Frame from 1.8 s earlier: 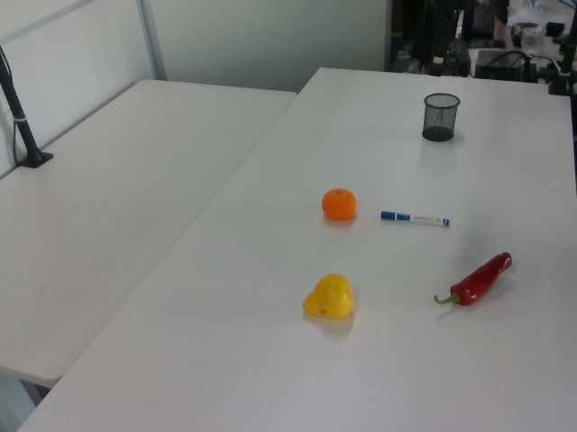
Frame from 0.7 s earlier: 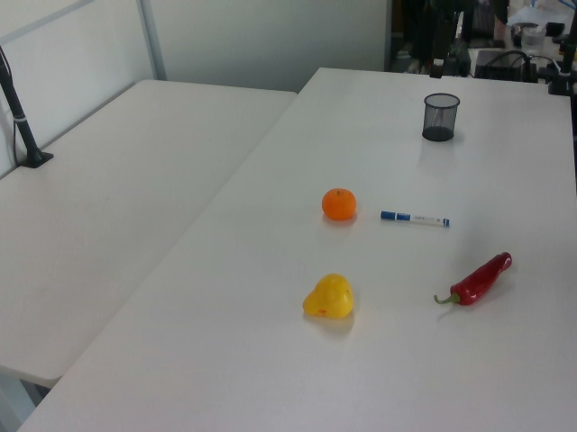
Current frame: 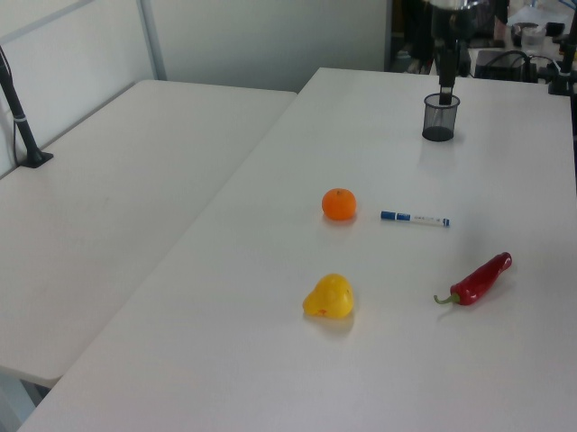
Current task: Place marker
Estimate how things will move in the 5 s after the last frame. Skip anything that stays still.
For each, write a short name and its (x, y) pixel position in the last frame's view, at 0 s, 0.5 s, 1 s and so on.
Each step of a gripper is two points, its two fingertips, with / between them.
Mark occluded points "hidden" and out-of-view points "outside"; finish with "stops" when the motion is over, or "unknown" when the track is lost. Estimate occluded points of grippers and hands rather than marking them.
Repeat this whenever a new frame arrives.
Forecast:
blue and white marker: (415, 219) (415, 219) (415, 219) (415, 219) (415, 219) (415, 218) (417, 204) (422, 156) (434, 104) (443, 64) (443, 37)
gripper: (446, 87)/(443, 102) (436, 133)/(434, 151) (421, 167)/(418, 188) (411, 197)/(405, 221) (409, 204)/(403, 226) (406, 214)/(404, 219) (406, 209)/(405, 214) (413, 156)/(411, 159) (419, 104)/(417, 107) (439, 62)/(436, 64) (435, 33)/(432, 35)

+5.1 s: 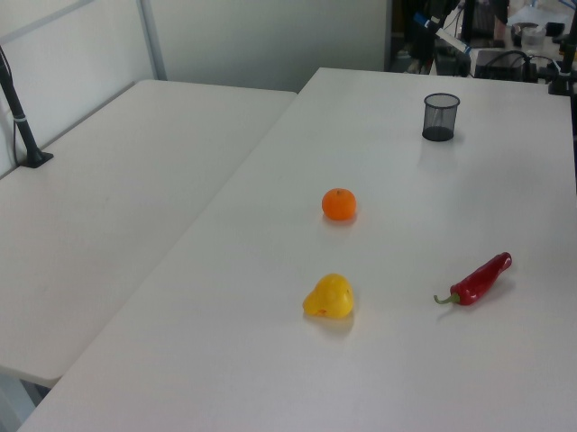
blue and white marker: (442, 33) (436, 42) (433, 58) (436, 77) (438, 89) (439, 105) (439, 111) stops
gripper: (434, 30)/(431, 32) (433, 30)/(430, 32) (425, 52)/(421, 55) (431, 71)/(427, 74) (433, 86)/(430, 89) (435, 85)/(428, 90) (443, 78)/(424, 93) (447, 67)/(426, 82) (463, 38)/(441, 50) (475, 13)/(451, 18) (458, 27)/(437, 34)

